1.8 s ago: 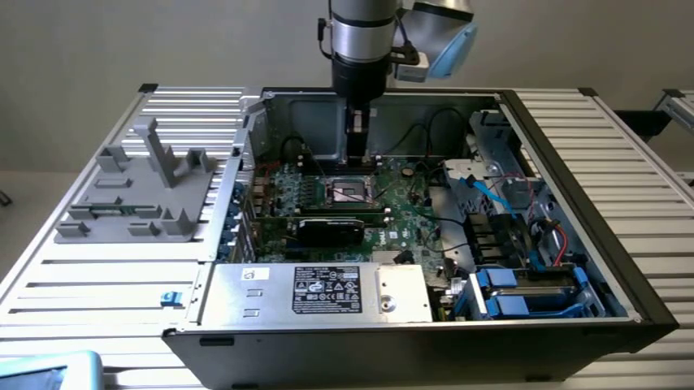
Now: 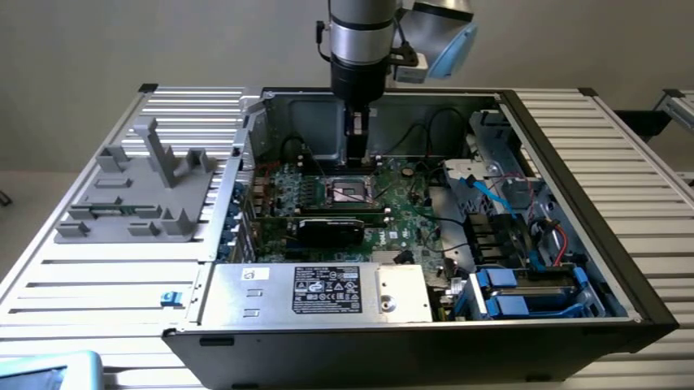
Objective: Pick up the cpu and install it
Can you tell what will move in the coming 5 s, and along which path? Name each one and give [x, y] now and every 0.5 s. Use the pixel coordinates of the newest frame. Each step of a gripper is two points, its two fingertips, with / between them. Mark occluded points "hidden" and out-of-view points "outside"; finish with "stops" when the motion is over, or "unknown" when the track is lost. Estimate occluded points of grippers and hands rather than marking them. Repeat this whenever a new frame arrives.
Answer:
square silver CPU: [349, 158] [349, 159] [348, 160] [348, 163] [348, 165] [348, 166] [348, 166] [348, 167] [348, 169] [348, 173] [348, 177]
gripper: [353, 166]/[353, 148] [355, 167]/[354, 148] [354, 168]/[352, 149] [353, 172]/[352, 153] [353, 174]/[352, 156] [353, 174]/[351, 156] [351, 175]/[350, 156] [351, 175]/[349, 157] [352, 177]/[350, 159] [352, 181]/[350, 163] [352, 186]/[350, 167]

